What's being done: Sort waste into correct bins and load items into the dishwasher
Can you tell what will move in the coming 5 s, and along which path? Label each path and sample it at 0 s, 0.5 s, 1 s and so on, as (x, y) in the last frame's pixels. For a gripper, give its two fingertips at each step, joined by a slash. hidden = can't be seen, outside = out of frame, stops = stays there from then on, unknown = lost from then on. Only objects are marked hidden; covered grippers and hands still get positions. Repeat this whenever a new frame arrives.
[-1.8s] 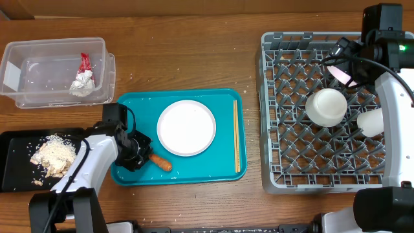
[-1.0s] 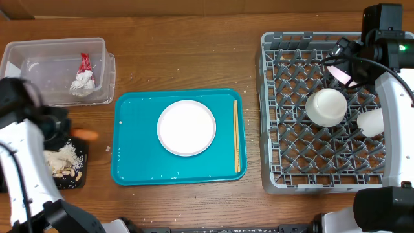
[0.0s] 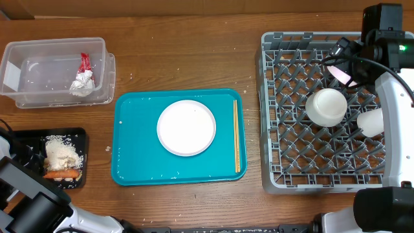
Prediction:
pale pink plate: (186, 128) (186, 128) (186, 128) (186, 128) (186, 128) (186, 128) (186, 128) (186, 128) (187, 128) (187, 128) (215, 105)
robot's left gripper: (45, 174)/(45, 158) (43, 149)/(42, 133) (62, 128)/(71, 94) (144, 105)/(175, 95) (147, 109)/(180, 103) (87, 126)/(113, 103) (80, 130)/(103, 104) stops
robot's right gripper: (335, 59)/(366, 79) (335, 59)/(366, 79) (335, 59)/(366, 79) (335, 59)/(366, 79) (335, 58)/(366, 79) (301, 48)/(325, 70) (220, 87)/(252, 92) (205, 118)/(226, 118) (203, 124)/(221, 123) (212, 128)/(217, 128) (225, 108)/(225, 108)

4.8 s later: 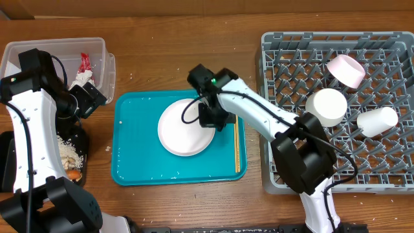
pale pink plate: (187, 127) (258, 70) (304, 43) (310, 60) (299, 67) (299, 60) stops
wooden chopstick: (235, 136) (235, 136) (235, 136) (235, 136) (235, 136) (235, 136) (235, 136) (235, 136) (235, 136) (225, 137) (216, 138)
robot's right gripper: (216, 124)/(216, 124) (272, 66)/(272, 66) (344, 52)/(345, 52) (343, 63)/(343, 63) (319, 64)/(328, 65) (280, 57)/(318, 64) (231, 87)/(264, 92) (212, 122)/(239, 124) (211, 134)/(238, 135) (208, 136)/(236, 137) (214, 137)/(230, 136)

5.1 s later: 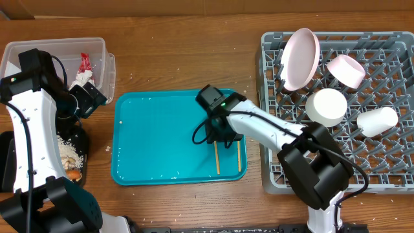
wooden chopstick: (215, 138) (217, 136) (218, 134) (244, 114) (276, 89) (279, 85) (276, 87) stops
robot's right gripper: (212, 138)/(228, 137) (214, 140)/(221, 139) (221, 140)/(221, 140) (265, 90)/(265, 90) (286, 77)/(289, 77) (273, 86)/(296, 88) (212, 103)/(239, 101) (215, 123)/(241, 122) stops

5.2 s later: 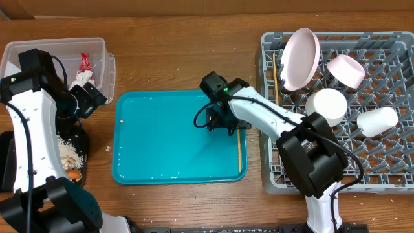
wooden chopstick: (239, 136) (230, 137) (231, 126) (287, 72) (283, 78) (278, 84) stops
robot's right gripper: (215, 125)/(241, 125) (226, 127)/(230, 127) (234, 114)/(234, 114) (288, 61)/(288, 61) (278, 71)/(290, 72) (284, 78)/(299, 82) (306, 110)/(322, 116) (276, 117)/(305, 125) (273, 120)/(301, 129) (273, 118)/(301, 128) (278, 108)/(306, 114)

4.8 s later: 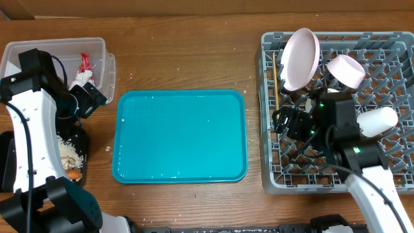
robot's right gripper: (274, 114)/(302, 122) (279, 117)/(305, 120) (284, 127)/(314, 119) (280, 136)/(309, 123) (282, 137)/(312, 124) (281, 137)/(314, 123) (275, 141)/(309, 126) (277, 141)/(309, 128) (280, 138)/(312, 128) stops

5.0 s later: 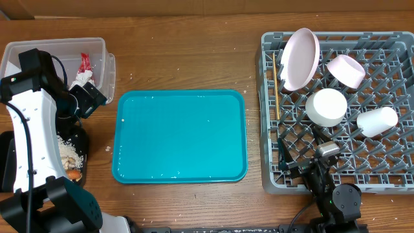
robot's left gripper: (80, 130)/(104, 104) (80, 131)/(104, 105) (92, 114)/(122, 99) (120, 129)/(150, 126) (124, 137)/(153, 137) (121, 144)/(151, 142) (115, 138)/(147, 137) (118, 136)/(151, 137) (122, 135)/(156, 139) stops

